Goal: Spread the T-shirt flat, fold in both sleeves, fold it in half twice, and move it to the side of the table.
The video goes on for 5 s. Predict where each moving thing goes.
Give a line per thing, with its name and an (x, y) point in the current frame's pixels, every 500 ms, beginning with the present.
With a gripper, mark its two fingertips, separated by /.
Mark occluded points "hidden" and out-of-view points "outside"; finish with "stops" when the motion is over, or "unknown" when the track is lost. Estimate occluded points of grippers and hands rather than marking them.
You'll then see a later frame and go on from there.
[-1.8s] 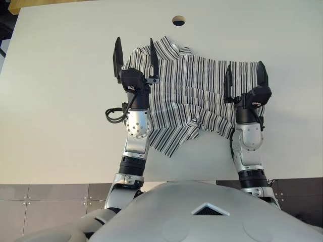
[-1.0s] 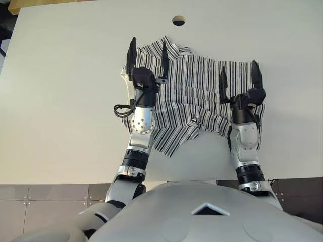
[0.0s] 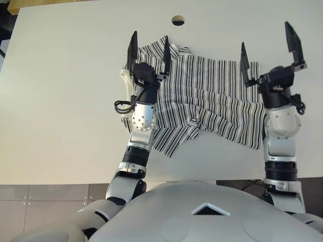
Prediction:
black and white striped T-shirt: (188, 97) (188, 97) (198, 96) (231, 94) (250, 93) (228, 92) (197, 91) (197, 97) (197, 102) stops
left gripper: (136, 31)/(167, 35) (135, 15)/(168, 17) (151, 9)/(185, 13) (169, 34)/(187, 51) (196, 62)/(195, 83) (195, 73)/(183, 88) (151, 59)/(143, 74) (130, 53)/(130, 71) (110, 48)/(117, 68) (116, 52)/(120, 71) (130, 59)/(128, 76)
right gripper: (243, 42)/(286, 21) (174, 44)/(175, 9) (196, 53)/(205, 32) (258, 20)/(279, 12) (281, 16)/(315, 5) (241, 63)/(274, 35) (215, 107)/(232, 80) (222, 128)/(234, 104) (228, 150)/(236, 128) (242, 122)/(261, 100) (257, 81)/(291, 60)

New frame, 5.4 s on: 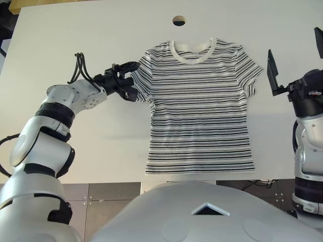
left gripper: (140, 64)/(134, 80) (144, 61)/(140, 72) (148, 58)/(146, 64) (174, 60)/(175, 65) (163, 41)/(170, 51) (153, 22)/(165, 37) (152, 21)/(165, 37) (153, 23)/(166, 39) (150, 26)/(163, 41) (144, 29)/(157, 45) (138, 33)/(151, 48)
right gripper: (270, 49)/(316, 27) (268, 50)/(313, 29) (266, 52)/(310, 31) (260, 55)/(302, 35) (259, 64)/(287, 39) (259, 73)/(272, 44) (256, 77)/(260, 52) (255, 77)/(257, 58) (247, 73)/(251, 57) (234, 68)/(239, 52) (221, 64)/(228, 47)

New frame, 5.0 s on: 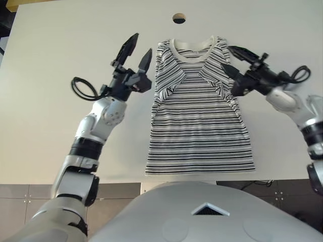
black and white striped T-shirt: (196, 109) (196, 110) (196, 111) (196, 111) (195, 99) (196, 90) (197, 85) (199, 81) (191, 92) (169, 127) (169, 128)
left gripper: (138, 33)/(151, 48) (149, 100)/(152, 116) (158, 154)/(153, 169) (160, 159)/(157, 167) (160, 124)/(158, 130) (152, 91)/(152, 96) (131, 61)/(137, 66) (110, 30)/(122, 37) (94, 14)/(109, 21) (85, 18)/(101, 24) (92, 15)/(108, 23)
right gripper: (221, 64)/(228, 47) (236, 118)/(235, 101) (247, 162)/(240, 147) (240, 166)/(237, 160) (238, 124)/(237, 117) (235, 97)/(236, 89) (230, 94)/(232, 84) (226, 91)/(229, 78) (202, 107)/(203, 93) (150, 150)/(144, 140) (177, 117)/(175, 103)

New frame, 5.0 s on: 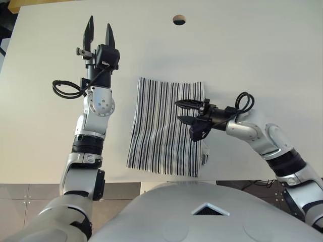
black and white striped T-shirt: (169, 128) (182, 115) (189, 111) (189, 111) (189, 111) (187, 114) (185, 107) (184, 88) (189, 76) (195, 66) (294, 73)
left gripper: (92, 15)/(108, 23) (104, 44)/(117, 52) (134, 104)/(137, 116) (155, 131)/(153, 144) (163, 139)/(160, 147) (164, 135)/(161, 142) (160, 114)/(160, 119) (150, 78)/(154, 85) (129, 51)/(144, 63) (90, 21)/(121, 30) (98, 33)/(129, 40)
right gripper: (177, 117)/(175, 103) (203, 108)/(207, 91) (223, 120)/(229, 103) (221, 143)/(220, 132) (218, 142)/(215, 135) (221, 144)/(218, 140) (220, 120)/(218, 115) (213, 74)/(217, 66) (201, 64)/(211, 52) (184, 66)/(194, 54) (292, 79)/(300, 71)

